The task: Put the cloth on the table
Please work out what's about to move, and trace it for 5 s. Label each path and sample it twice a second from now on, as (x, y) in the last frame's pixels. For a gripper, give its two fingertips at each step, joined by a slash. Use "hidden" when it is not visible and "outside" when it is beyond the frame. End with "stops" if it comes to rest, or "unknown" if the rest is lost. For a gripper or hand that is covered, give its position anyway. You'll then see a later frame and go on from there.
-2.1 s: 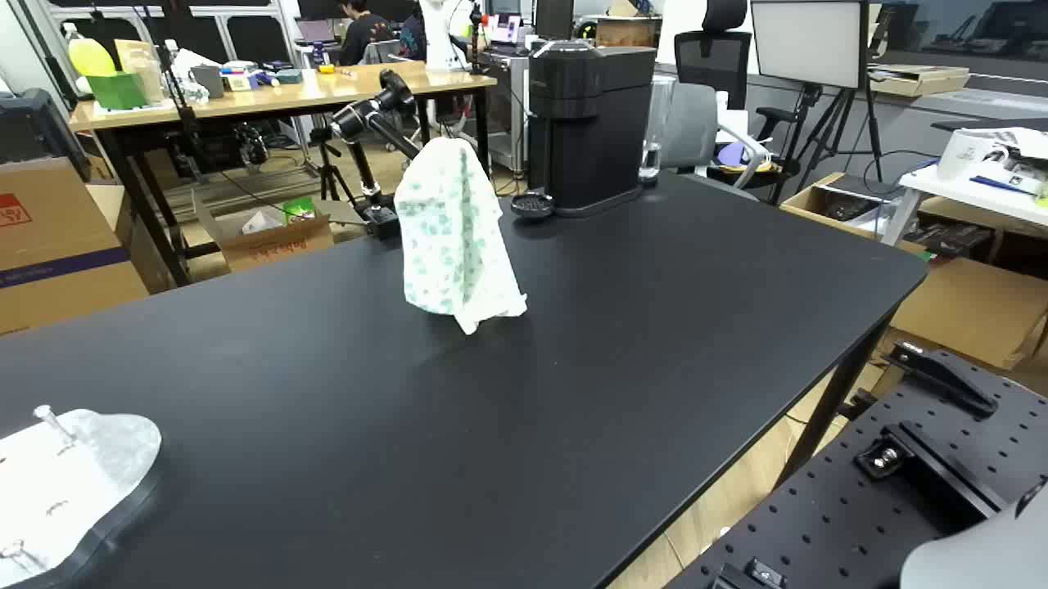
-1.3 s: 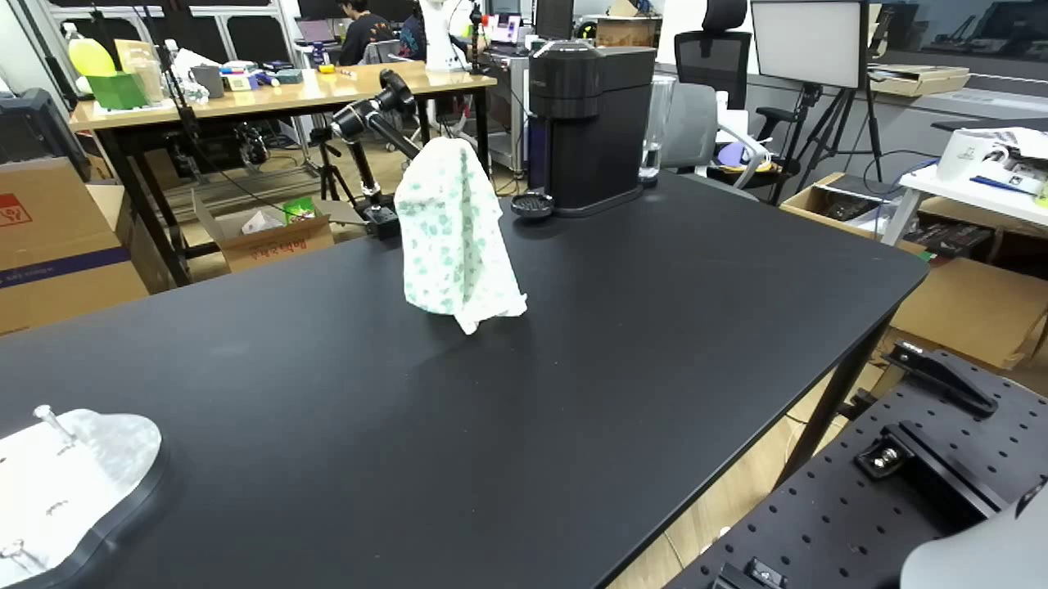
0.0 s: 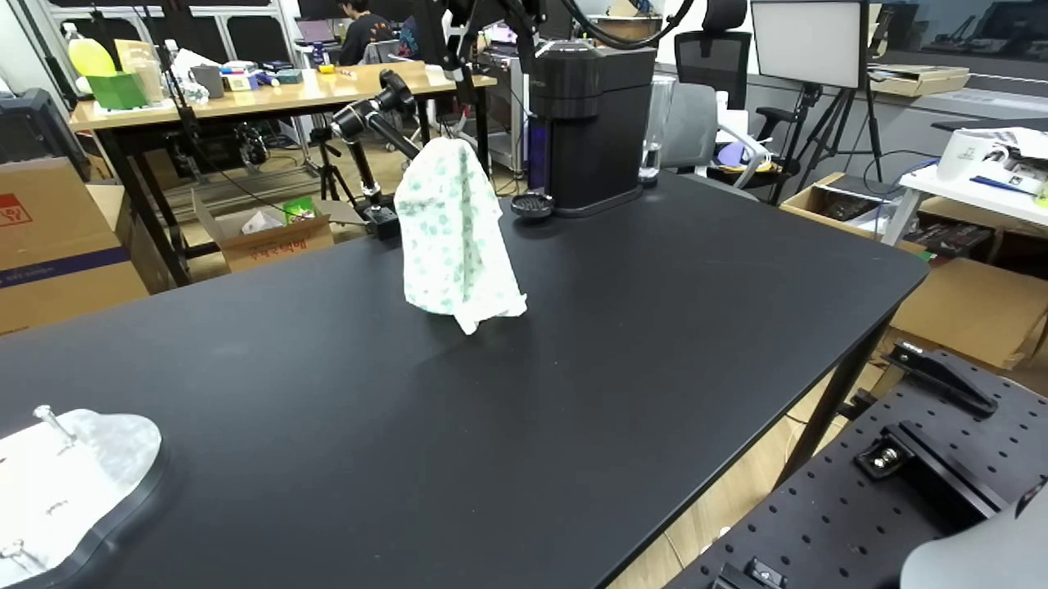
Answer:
white cloth with green pattern: (455, 237) (455, 237) (455, 239) (456, 239) (456, 238) (455, 228) (462, 216) (497, 251) (541, 310) (547, 317) (547, 317)
gripper: (525, 72)/(471, 101) (513, 98)/(463, 131) (516, 131)/(473, 168) (499, 162)/(473, 185) (479, 179)/(475, 183) (467, 155)/(465, 157) (463, 109)/(460, 111) (509, 153)/(506, 155) (560, 202)/(543, 217) (566, 193)/(521, 226) (563, 183)/(506, 221)

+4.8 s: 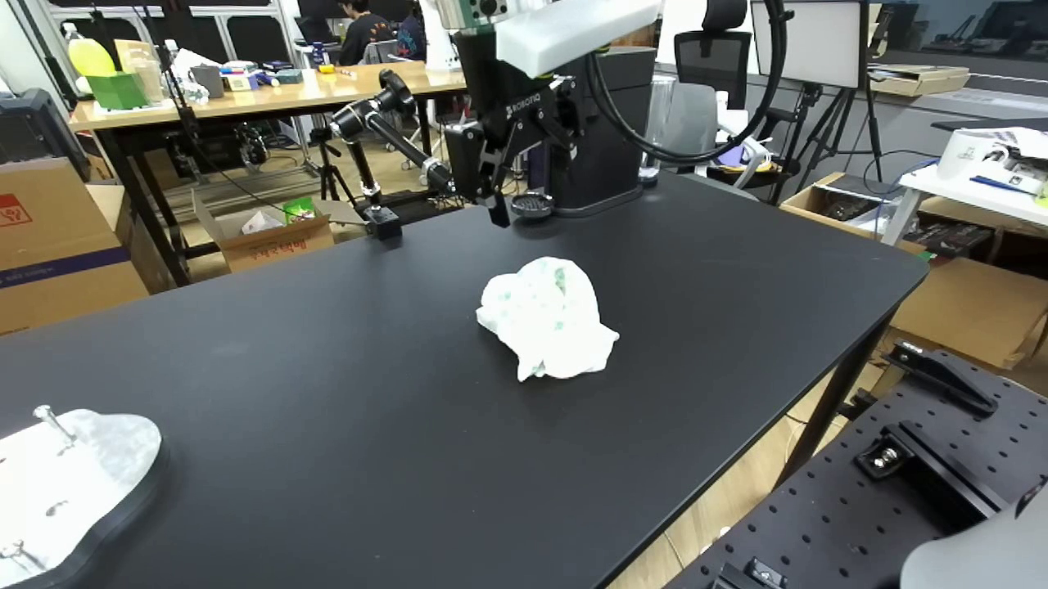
white cloth with green pattern: (547, 317) (547, 317) (547, 317) (547, 317) (547, 317) (547, 317) (547, 321) (535, 277) (520, 215) (504, 153) (478, 144)
gripper: (560, 183)/(503, 220) (577, 182)/(524, 221) (605, 205)/(557, 243) (602, 212)/(554, 250) (597, 245)/(554, 285) (582, 270)/(549, 304) (568, 289)/(556, 302) (553, 285)/(553, 286) (538, 214)/(537, 215) (499, 83)/(498, 83) outside

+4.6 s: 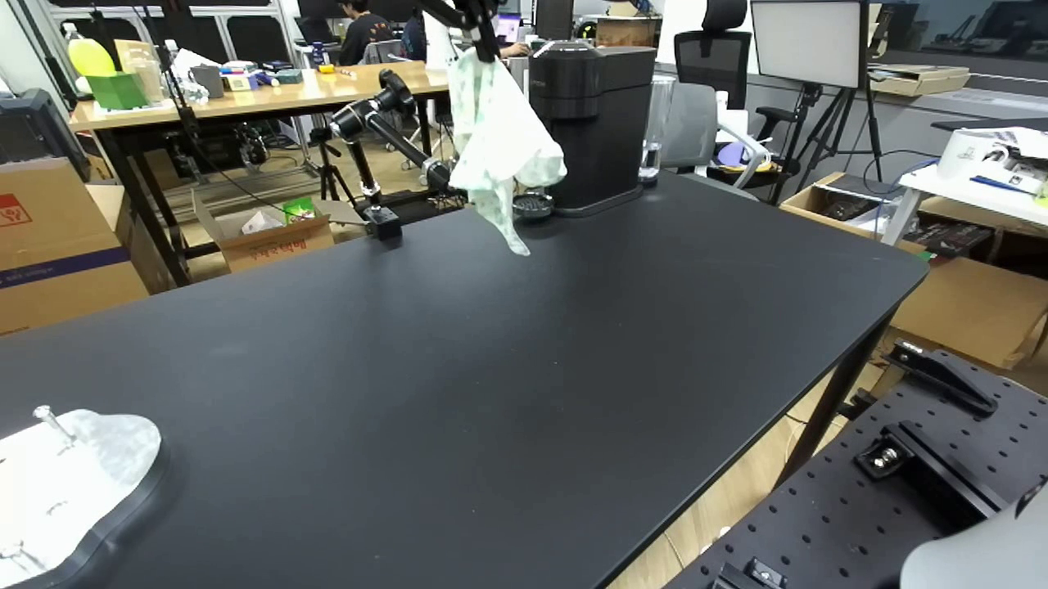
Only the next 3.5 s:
white cloth with green pattern: (501, 141) (472, 145) (444, 149) (450, 193) (450, 188) (454, 195) (476, 241) (470, 256)
gripper: (488, 55)/(487, 56) outside (435, 65)/(434, 65) (446, 129)/(445, 130) (440, 121)/(439, 121) (443, 111)/(442, 112) (457, 107)/(430, 117) (467, 89)/(410, 111)

